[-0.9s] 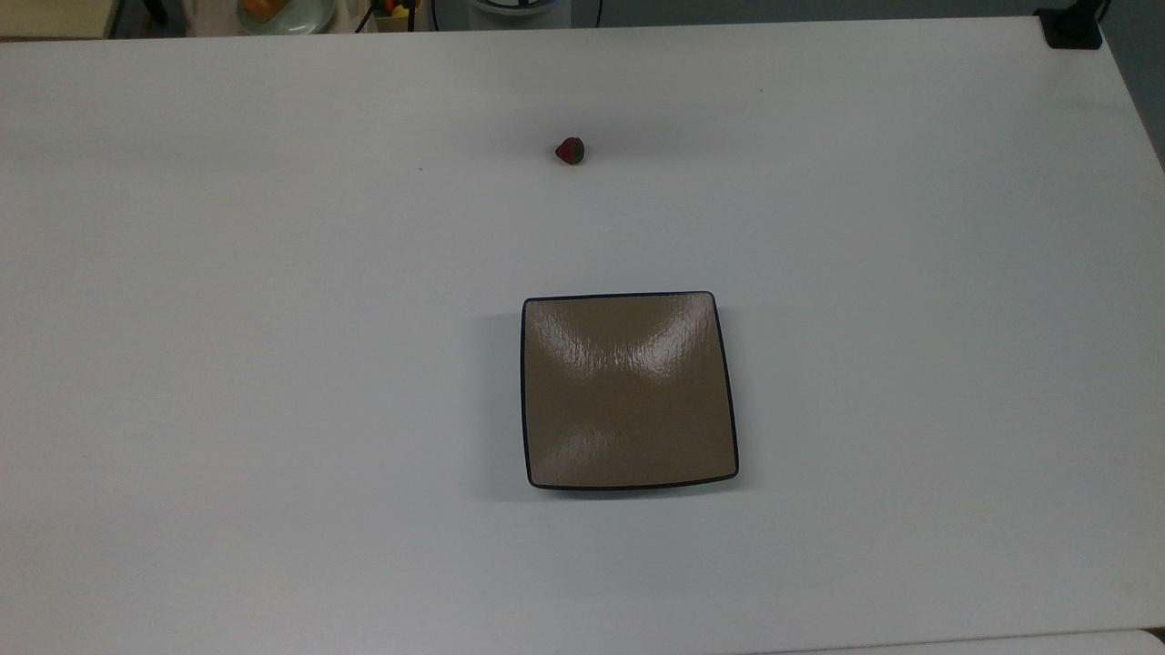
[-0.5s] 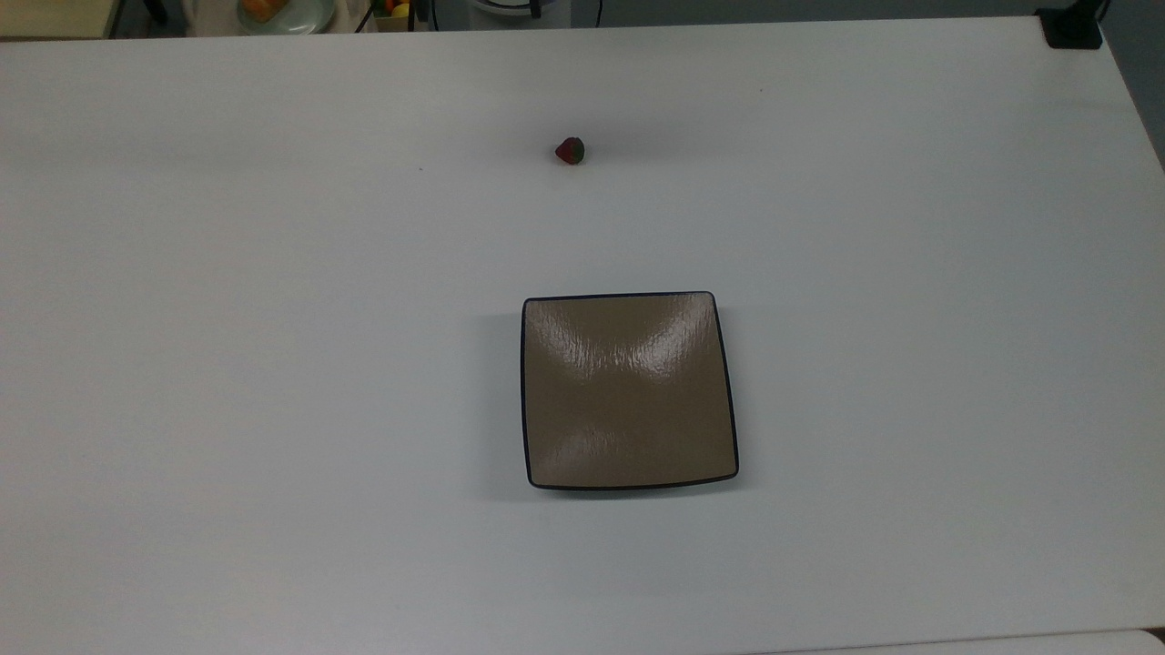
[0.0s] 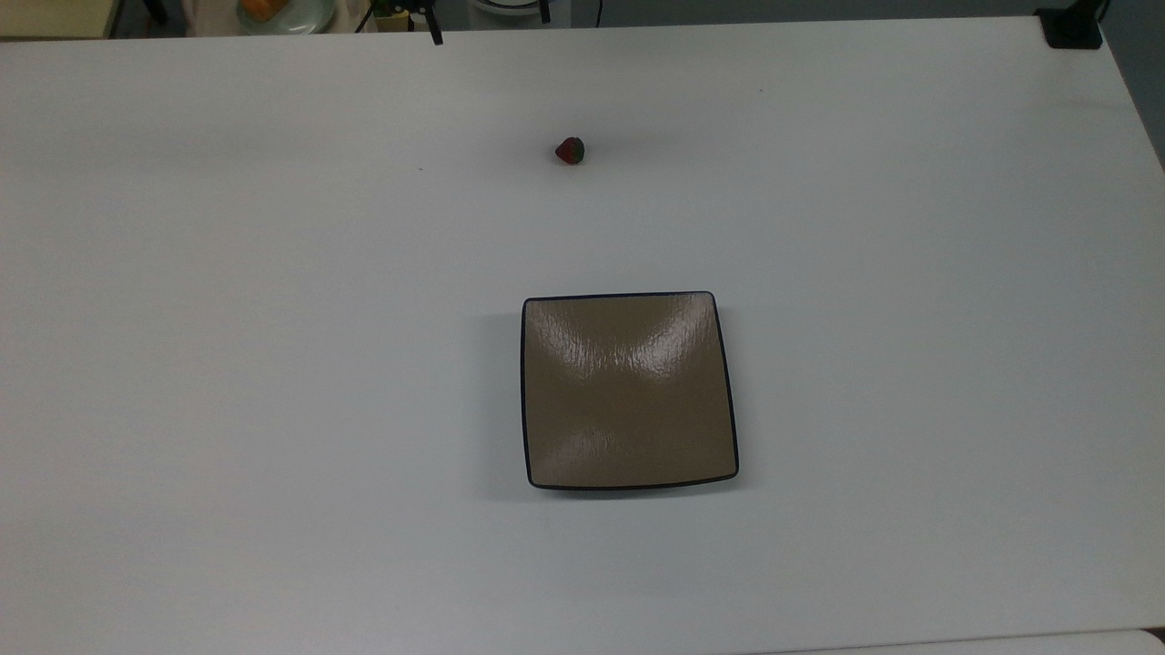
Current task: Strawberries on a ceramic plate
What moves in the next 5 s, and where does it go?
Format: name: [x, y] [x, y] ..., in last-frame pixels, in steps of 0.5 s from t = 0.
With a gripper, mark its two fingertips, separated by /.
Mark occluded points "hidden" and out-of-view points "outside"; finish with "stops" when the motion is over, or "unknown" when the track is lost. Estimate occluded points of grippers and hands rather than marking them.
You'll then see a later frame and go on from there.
red strawberry: [570, 151] [570, 151] [570, 151] [570, 151] [570, 151] [570, 151] [570, 151] [572, 150] [576, 145] [555, 130] [539, 156]
black two-finger gripper: [439, 44]/[546, 22] [495, 70]/[581, 29] [516, 80]/[589, 33] [531, 108]/[595, 61] [544, 144]/[603, 99] [555, 160]/[604, 123] [562, 164]/[599, 137] [568, 161]/[591, 144] [571, 157]/[590, 142] [548, 143]/[572, 128] [530, 171]/[558, 154]

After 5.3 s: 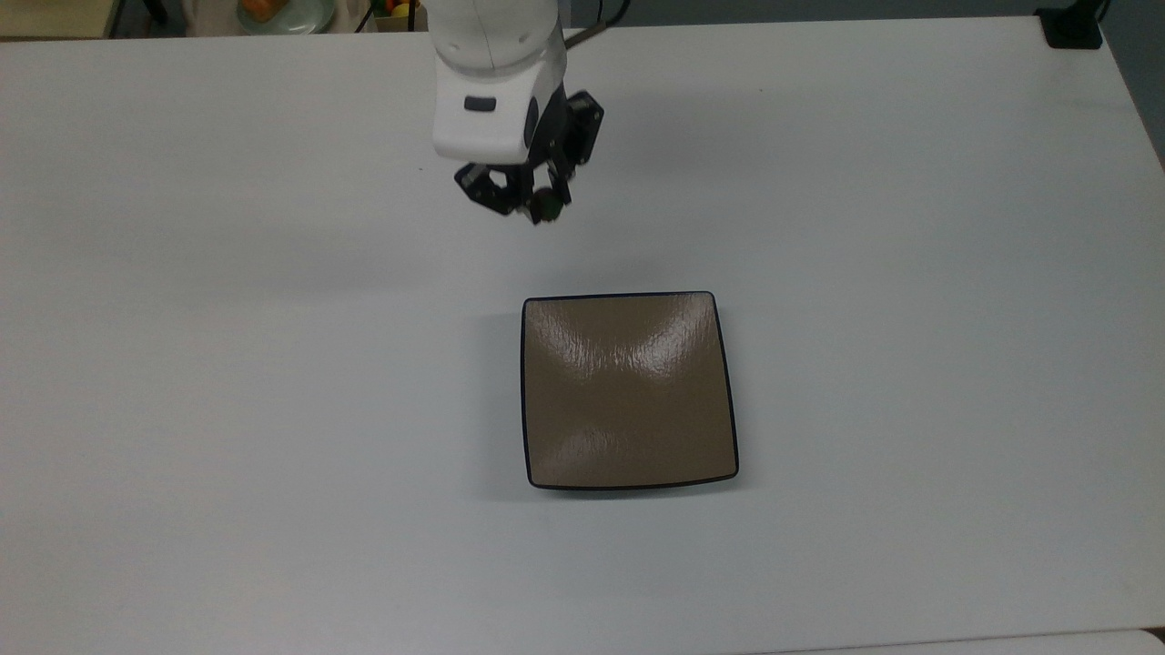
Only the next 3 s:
red strawberry: [544, 206] [604, 328] [650, 396] [639, 412] [615, 398] stops
black two-finger gripper: [535, 222]/[564, 204] [594, 344]/[624, 328] [640, 411]/[672, 394] [631, 425]/[683, 399] [593, 351]/[682, 312] [520, 194]/[626, 169] outside

